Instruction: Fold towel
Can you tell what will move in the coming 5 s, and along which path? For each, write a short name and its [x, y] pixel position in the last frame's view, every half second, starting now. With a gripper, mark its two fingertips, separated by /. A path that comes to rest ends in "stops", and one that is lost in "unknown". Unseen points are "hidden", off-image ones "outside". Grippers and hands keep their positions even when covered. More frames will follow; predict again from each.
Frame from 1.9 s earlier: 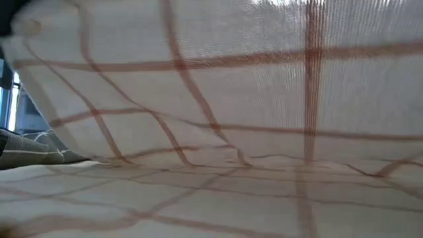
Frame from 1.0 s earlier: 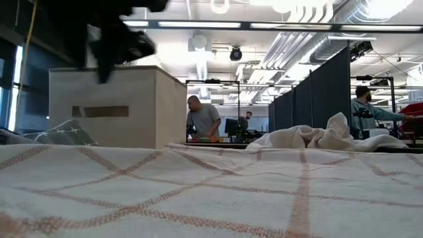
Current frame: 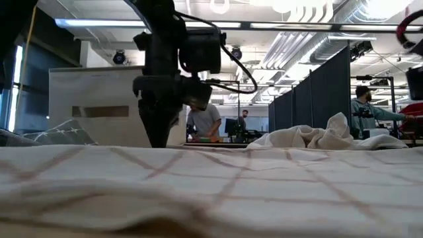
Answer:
white towel with red checks: [215, 186] [218, 181] [218, 181] [218, 181] [218, 181] [218, 181] [222, 181] [229, 181] [231, 178] [239, 163] [263, 138]
beige fabric storage box: [118, 109] [118, 109] [118, 109] [118, 109] [118, 109] [118, 109] [118, 109] [118, 109] [118, 108] [116, 103] [110, 97]
left gripper: [157, 152]/[162, 151] [169, 117]/[173, 116] [181, 107]/[184, 106] [183, 111]/[186, 110] [180, 120]/[184, 119] [176, 123]/[180, 122] [177, 124]/[182, 123] [186, 128]/[190, 126] [175, 150]/[180, 148] [166, 131]/[170, 131] [159, 104]/[163, 103]
right gripper: outside outside outside outside [405, 147]/[422, 152] [406, 150]/[422, 156] [419, 155]/[422, 159] [422, 158]/[422, 159] [421, 155]/[422, 156] [409, 136]/[414, 134] [389, 90]/[395, 89]

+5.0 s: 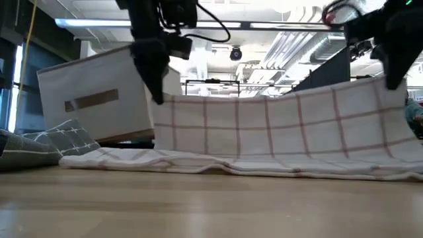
white towel with red checks: [263, 138] [263, 137] [263, 137] [256, 149] [250, 159] [250, 161] stops
beige fabric storage box: [110, 97] [118, 101] [125, 105] [125, 105] [125, 105] [125, 105] [125, 105] [122, 106] [123, 106] [128, 105] [125, 107]
left gripper: [159, 104]/[163, 103] [141, 109]/[146, 108] [124, 114]/[130, 113] [117, 113]/[128, 112] [120, 102]/[135, 102] [165, 55]/[173, 51] [176, 72]/[180, 70] [175, 92]/[179, 93] [176, 96]/[181, 97] [183, 95]/[187, 95] [180, 91]/[189, 91]
right gripper: [389, 90]/[395, 89] outside outside outside outside [363, 66]/[368, 67] [350, 66]/[354, 67] [339, 65]/[343, 66] [336, 64]/[340, 65] stops

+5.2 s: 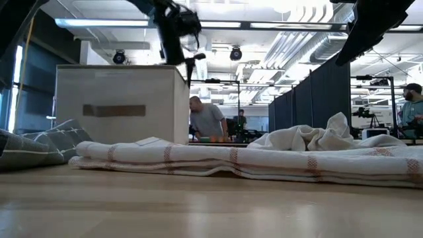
white towel with red checks: [250, 162] [250, 162] [250, 162] [250, 162] [251, 162] [259, 162] [281, 159] [275, 150] [248, 140] [224, 144] [226, 155]
left gripper: [177, 89]/[189, 89] [170, 45]/[182, 44] [163, 13]/[174, 15] [134, 82]/[147, 91] [150, 84]/[161, 92] [150, 97]/[160, 103] [147, 129]/[154, 130] [154, 143]/[159, 141] [157, 144]/[162, 142] [149, 142]/[154, 141] [150, 127]/[155, 126]
right gripper: [336, 63]/[340, 65] outside outside outside outside outside [422, 86]/[422, 90] [344, 68]/[347, 76] [229, 48]/[235, 61] [193, 63]/[200, 74] [229, 54]/[244, 73]

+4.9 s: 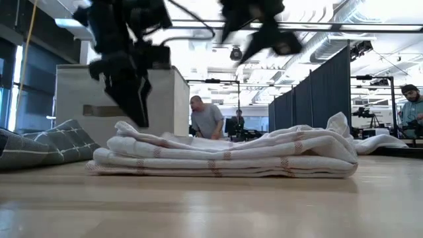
white towel with red checks: [226, 155] [226, 155] [226, 156] [227, 156] [225, 156] [218, 156] [213, 155] [210, 155] [195, 153] [155, 79] [109, 94]
left gripper: [142, 128]/[147, 127] [181, 125]/[185, 123] [169, 124]/[174, 122] [157, 123]/[162, 121] [154, 119]/[160, 117] [186, 105]/[191, 102] [214, 104]/[219, 101] [222, 146]/[229, 143] [213, 139]/[218, 136] [159, 17]/[165, 15] [109, 51]/[116, 49]
right gripper: [221, 43]/[238, 65] [261, 100]/[268, 104] [277, 112]/[284, 116] [293, 124]/[301, 127] [306, 125]/[314, 128] [305, 84]/[312, 87] [305, 51]/[311, 55] [309, 54]/[314, 57] [310, 60]/[315, 63] [304, 70]/[309, 74] [302, 75]/[306, 78]

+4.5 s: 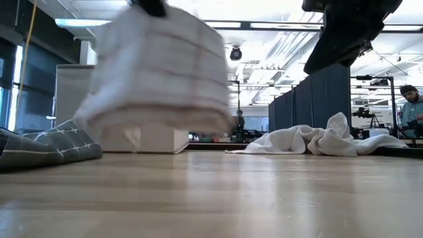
white towel with red checks: [155, 79] [109, 94] [63, 109] [27, 121] [30, 124] [34, 127] [36, 129] [40, 130] [53, 134] stops
dark grey checked towel: [43, 147] [44, 148] [44, 150] [45, 151] [46, 151] [47, 152] [48, 152] [50, 153] [59, 156] stops
left gripper: [159, 17]/[165, 15] [109, 51]/[116, 49] [59, 85]/[67, 84] [19, 113]/[28, 113] [22, 116]/[30, 115] [24, 119]/[33, 118] [31, 122]/[38, 121] [57, 125]/[63, 124] [95, 113]/[100, 111] [103, 61]/[108, 59] [114, 27]/[118, 24]
right gripper: [304, 70]/[309, 74] [302, 75]/[306, 78] [299, 79]/[304, 83] [297, 83]/[302, 86] [296, 82]/[300, 86] [294, 82]/[299, 85] [292, 82]/[297, 85] [292, 81]/[296, 84] [296, 82]/[300, 85] [299, 83]/[304, 86] [309, 89]/[314, 89]

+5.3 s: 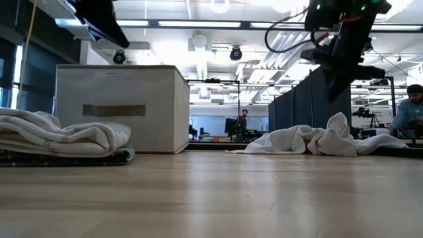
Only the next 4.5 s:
plain white towel: [319, 139] [319, 139] [319, 140] [317, 137] [292, 96] [259, 64] [229, 55] [341, 95] [378, 124] [374, 141]
left gripper: [124, 48]/[128, 46] [117, 67]/[140, 67] [119, 79]/[141, 85] [122, 76]/[140, 85] [134, 80]/[143, 83] [145, 81]/[150, 79] [152, 77]/[157, 74] [154, 78]/[158, 75] stops
right gripper: [330, 102]/[334, 96] [338, 117]/[342, 117] [323, 131]/[340, 133] [323, 116]/[331, 116] outside outside outside outside outside [366, 32]/[416, 0]

